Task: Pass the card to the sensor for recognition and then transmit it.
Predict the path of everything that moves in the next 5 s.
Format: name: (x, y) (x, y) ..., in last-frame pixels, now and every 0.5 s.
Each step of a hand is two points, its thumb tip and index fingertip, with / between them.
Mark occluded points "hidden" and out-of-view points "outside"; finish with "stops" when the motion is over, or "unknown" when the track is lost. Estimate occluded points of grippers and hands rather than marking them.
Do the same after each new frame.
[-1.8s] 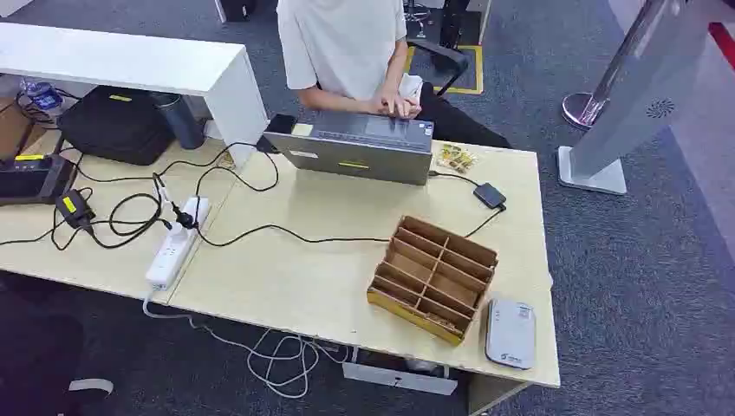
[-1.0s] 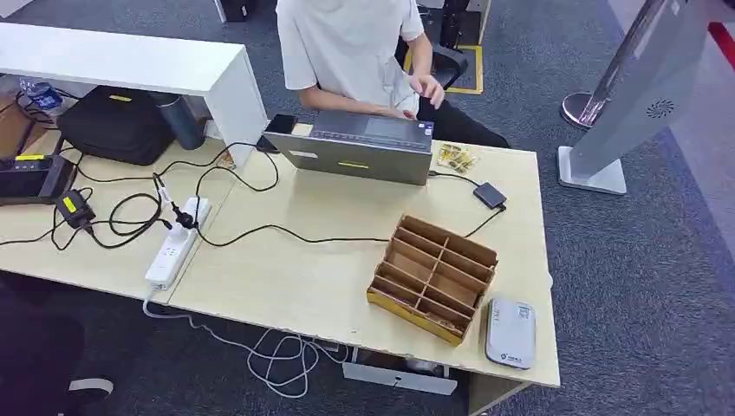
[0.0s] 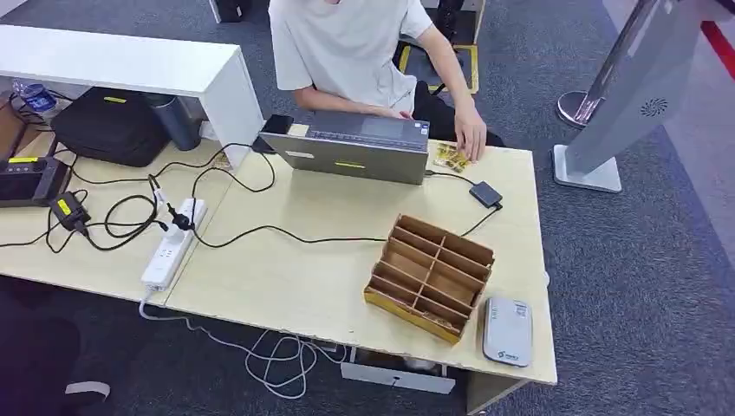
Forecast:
yellow printed card: (454, 159) (485, 151) (506, 145) (541, 159) (581, 184) (601, 211) (617, 238) (607, 247) (597, 244) (600, 231) (603, 233)
robot hand: outside outside outside outside outside outside (641, 277)/(703, 202) (617, 260)/(669, 187) (603, 254)/(653, 183) (605, 239)/(629, 206) (605, 239)/(613, 230)
human hand on the right: (459, 147)/(467, 159) (477, 144)/(491, 147) (497, 140)/(511, 141) (540, 151)/(550, 155) (579, 175)/(589, 178) (597, 201)/(607, 205) (611, 226)/(621, 231) (601, 234)/(610, 242) (593, 232)/(601, 242) (596, 222)/(601, 232) (547, 186)/(551, 197)
human hand on the left: (402, 113)/(411, 118) (390, 116)/(401, 123) (384, 118)/(395, 125) outside outside outside outside outside outside outside outside

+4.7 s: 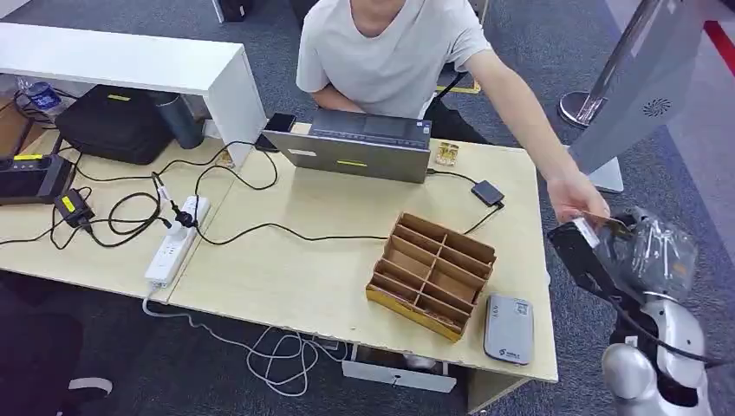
yellow printed card: (604, 224) (602, 240) (599, 255) (582, 298) (551, 301) (534, 308) (523, 319) (526, 327) (554, 287) (571, 212) (568, 196)
robot hand: (608, 230)/(614, 221) (604, 245)/(612, 236) (601, 260)/(610, 252) (581, 302)/(591, 294) (549, 305)/(557, 296) (532, 310)/(541, 301) (523, 321)/(532, 310) (525, 328)/(535, 317) (549, 291)/(558, 284) (569, 214)/(579, 204) (568, 200)/(578, 189)
human hand on the right: (599, 216)/(602, 226) (512, 167)/(517, 177) (424, 117)/(433, 128) (401, 116)/(405, 125) (401, 116)/(405, 125) (401, 116)/(405, 125) (401, 116)/(405, 125) (401, 116)/(405, 125) (421, 118)/(428, 131) (518, 151)/(504, 177) (550, 177)/(538, 192)

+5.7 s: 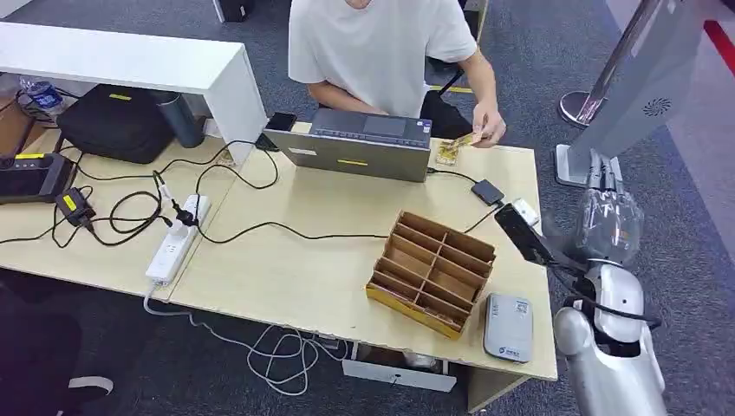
yellow printed card: (465, 141) (449, 152) stops
robot hand: (546, 216)/(594, 151) (502, 277)/(548, 203) (457, 336)/(506, 261) (433, 345)/(475, 272) (434, 344)/(464, 279) (435, 345)/(456, 284) (432, 344)/(451, 283) (428, 340)/(448, 279) (431, 333)/(447, 289) (440, 324)/(449, 306) (448, 319)/(455, 308)
human hand on the right: (477, 137)/(481, 144) (443, 149)/(458, 155) (436, 154)/(451, 162) (438, 155)/(449, 160) (407, 131)/(415, 138) (390, 116)/(394, 125) stops

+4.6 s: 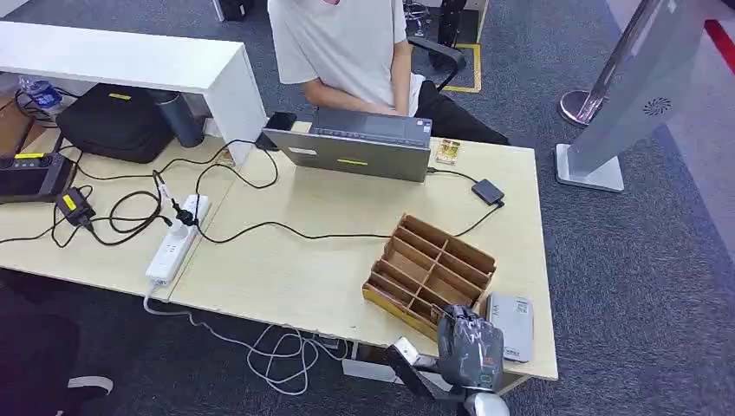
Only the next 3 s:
yellow printed card: (442, 317) (446, 316) (457, 302) (502, 255) (570, 179) (594, 156) (504, 152)
robot hand: (442, 322)/(449, 309) (449, 319)/(457, 308) (467, 305)/(475, 296) (512, 258)/(523, 248) (572, 183)/(580, 172) (591, 165)/(602, 154) (567, 187)/(605, 125)
human hand on the right: (395, 116)/(399, 125) (395, 116)/(399, 125) (403, 116)/(409, 126) (435, 111)/(433, 127) (523, 155)/(505, 177) (589, 151)/(578, 185) (518, 142)/(527, 147)

